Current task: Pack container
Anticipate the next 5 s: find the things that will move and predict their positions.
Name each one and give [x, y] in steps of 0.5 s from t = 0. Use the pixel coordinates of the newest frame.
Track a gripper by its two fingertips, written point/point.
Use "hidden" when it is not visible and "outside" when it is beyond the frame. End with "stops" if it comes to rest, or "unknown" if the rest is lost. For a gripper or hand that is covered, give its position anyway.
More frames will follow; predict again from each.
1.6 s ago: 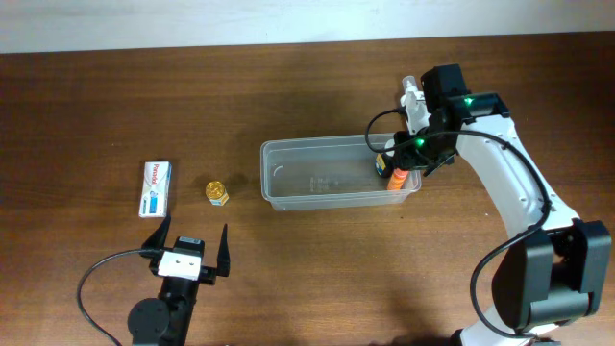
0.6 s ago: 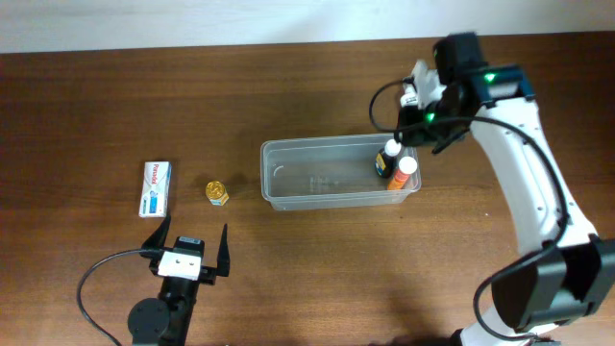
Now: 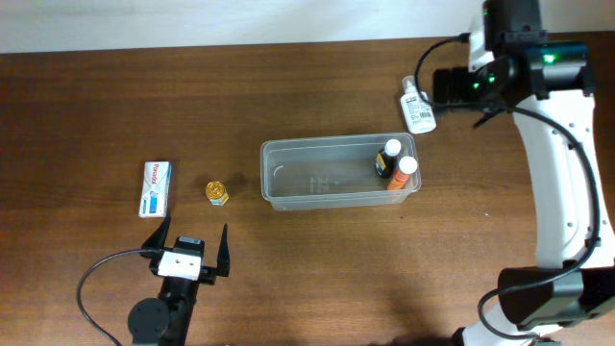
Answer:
robot's right gripper: [437, 97]/[491, 95] [467, 77]/[521, 85] [521, 95]/[567, 122] [472, 61]/[517, 76] [413, 93]/[452, 88] [409, 104]/[446, 96] [402, 114]/[437, 106] [394, 121]/[429, 112] [400, 119]/[424, 113] [402, 119]/[423, 113] [406, 119]/[423, 114]

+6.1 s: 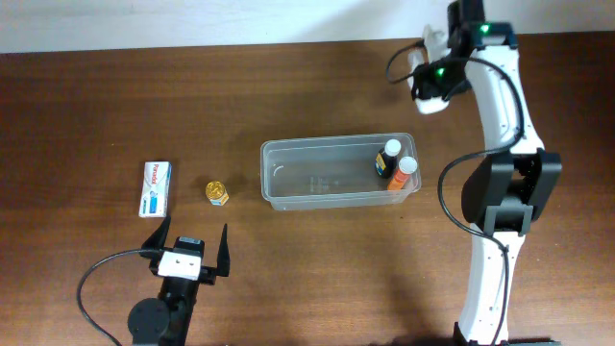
white spray bottle: [427, 85] [436, 62] [382, 99] [357, 161] [343, 165] [335, 173] [328, 176] [325, 181] [321, 174] stops
robot's right gripper: [414, 95]/[432, 91] [421, 74]/[441, 71] [372, 109]/[393, 99] [352, 173]/[367, 159] [345, 182]/[356, 162] [340, 190]/[347, 169] [337, 192]/[338, 170] [337, 195]/[334, 172] [349, 182]/[348, 160] [345, 164]/[349, 141] [398, 97]/[447, 84]

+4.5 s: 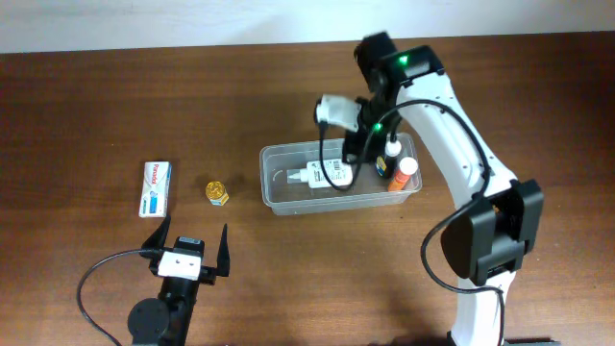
robot's left gripper: [171, 217]/[223, 226] [171, 217]/[223, 226] [171, 217]/[223, 226] [171, 217]/[223, 226] [171, 217]/[223, 226] [171, 208]/[226, 221] [128, 170]/[190, 180] [119, 157]/[173, 160] [125, 182]/[171, 179] [127, 192]/[171, 189] [129, 190]/[172, 187]
robot's right gripper: [345, 164]/[349, 141] [398, 97]/[447, 84] [503, 94]/[553, 113] [511, 109]/[559, 131] stops

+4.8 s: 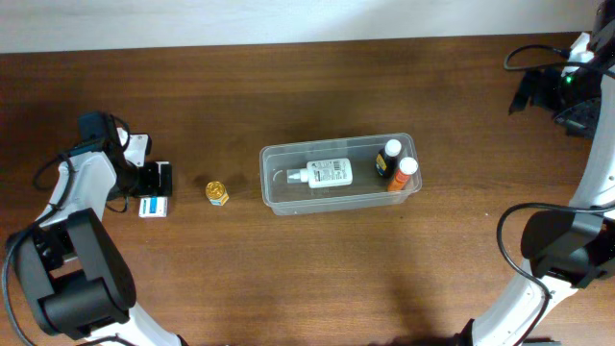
white Panadol box: [155, 189] [155, 189] [155, 189] [155, 189] [155, 189] [155, 189] [153, 189] [151, 187] [179, 144] [228, 97] [314, 130]
robot's left gripper: [128, 192]/[171, 189] [132, 193]/[174, 190] [134, 196]/[176, 193] [136, 195]/[177, 192] [138, 195]/[175, 192] [143, 194]/[169, 192] [145, 194]/[167, 192] [146, 194]/[166, 192] [143, 153]/[163, 151] [225, 87]/[245, 97] [316, 122]/[326, 143]

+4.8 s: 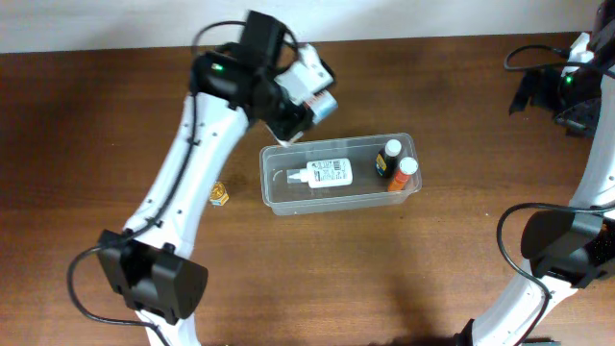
white Panadol box: [305, 118] [332, 153] [327, 172] [324, 177] [321, 184] [320, 193] stops
robot's left gripper: [295, 109]/[309, 127] [325, 142]/[332, 163] [323, 162]/[329, 181] [323, 167]/[328, 186] [320, 174]/[325, 192] [320, 174]/[325, 193] [323, 174]/[329, 196] [323, 171]/[329, 195] [314, 107]/[340, 145] [183, 108]/[233, 114] [159, 155]/[206, 147]

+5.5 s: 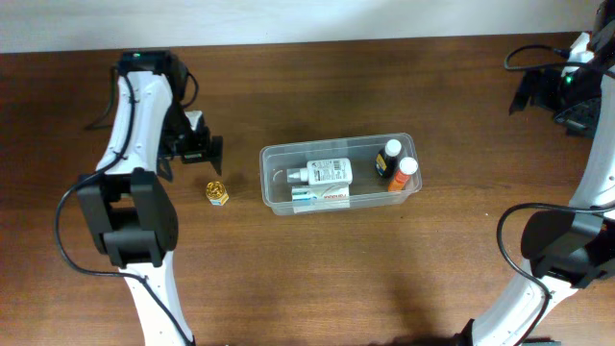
robot's left gripper: [176, 181]/[221, 175] [189, 181]/[233, 177] [186, 186]/[231, 179] [179, 176]/[226, 168] [183, 179]/[228, 172] [184, 186]/[228, 180] [187, 184]/[230, 178] [191, 192]/[233, 187] [199, 193]/[241, 190] [198, 201]/[240, 199] [202, 198]/[236, 196]

